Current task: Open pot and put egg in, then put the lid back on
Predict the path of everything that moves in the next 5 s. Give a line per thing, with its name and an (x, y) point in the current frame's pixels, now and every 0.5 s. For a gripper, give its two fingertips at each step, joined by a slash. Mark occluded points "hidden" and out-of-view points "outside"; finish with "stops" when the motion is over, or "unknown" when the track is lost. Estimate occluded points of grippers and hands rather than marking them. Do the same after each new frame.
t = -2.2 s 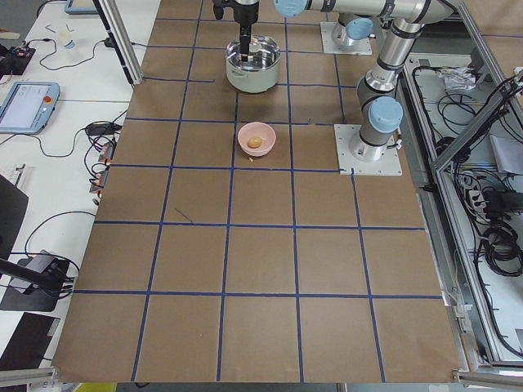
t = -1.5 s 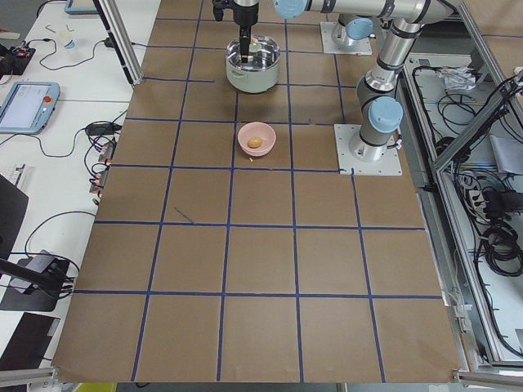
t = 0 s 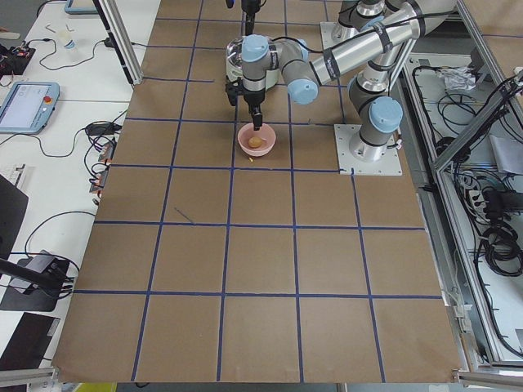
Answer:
glass pot lid: (253, 51) (253, 51) (253, 51) (253, 51) (248, 39) (244, 28) (244, 8) hidden hidden hidden hidden
robot's left gripper: (257, 131)/(252, 115) (257, 140)/(253, 124) (257, 143)/(253, 127) (256, 145)/(253, 129) (255, 146)/(252, 129) (255, 146)/(252, 129) (255, 146)/(252, 130) (257, 147)/(254, 131) (259, 149)/(256, 133) stops
robot's right gripper: (249, 44)/(251, 32) (251, 51)/(253, 38) (252, 52)/(254, 40) (252, 51)/(254, 44) (250, 46)/(252, 39) (243, 25)/(246, 18) outside outside outside stops

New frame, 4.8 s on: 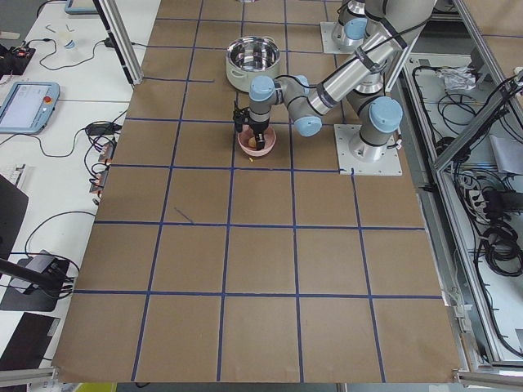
brown egg: (255, 142) (255, 142) (254, 143) (251, 136) (245, 123) (239, 110) (238, 82) (237, 58) (238, 59) (240, 60) hidden
robot's left gripper: (259, 149)/(256, 135) (258, 149)/(255, 136) (257, 147)/(255, 139) (256, 147)/(254, 139) (251, 142)/(249, 133) (242, 115)/(240, 106) (240, 74)/(238, 66) (239, 49)/(240, 41) (240, 58)/(242, 50) (241, 60)/(242, 53) (238, 62)/(240, 53)

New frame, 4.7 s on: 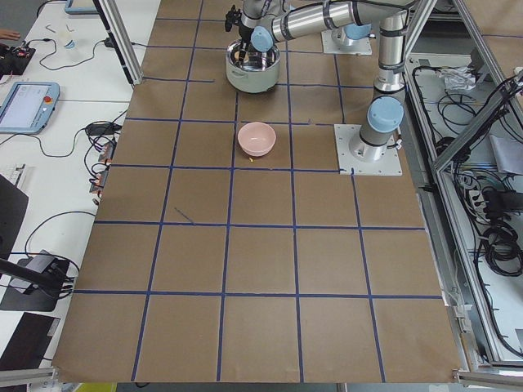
glass pot lid: hidden hidden hidden hidden (246, 30) (248, 37) (250, 47) stops
robot's left gripper: (240, 61)/(242, 54) (236, 60)/(239, 48) (235, 56)/(236, 41) (254, 47)/(255, 33) (261, 53)/(259, 37) (263, 59)/(262, 43) (258, 63)/(258, 47) stops
robot's right gripper: outside outside outside outside (245, 25)/(246, 19) (249, 40)/(250, 33) (249, 44)/(250, 37) stops

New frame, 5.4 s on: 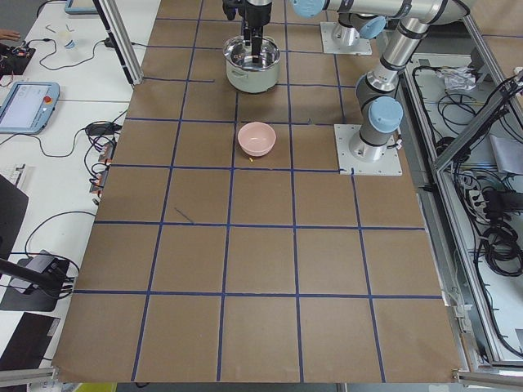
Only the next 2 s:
robot's right gripper: (248, 47)/(250, 37) (245, 44)/(246, 35) (229, 23)/(231, 14) outside outside

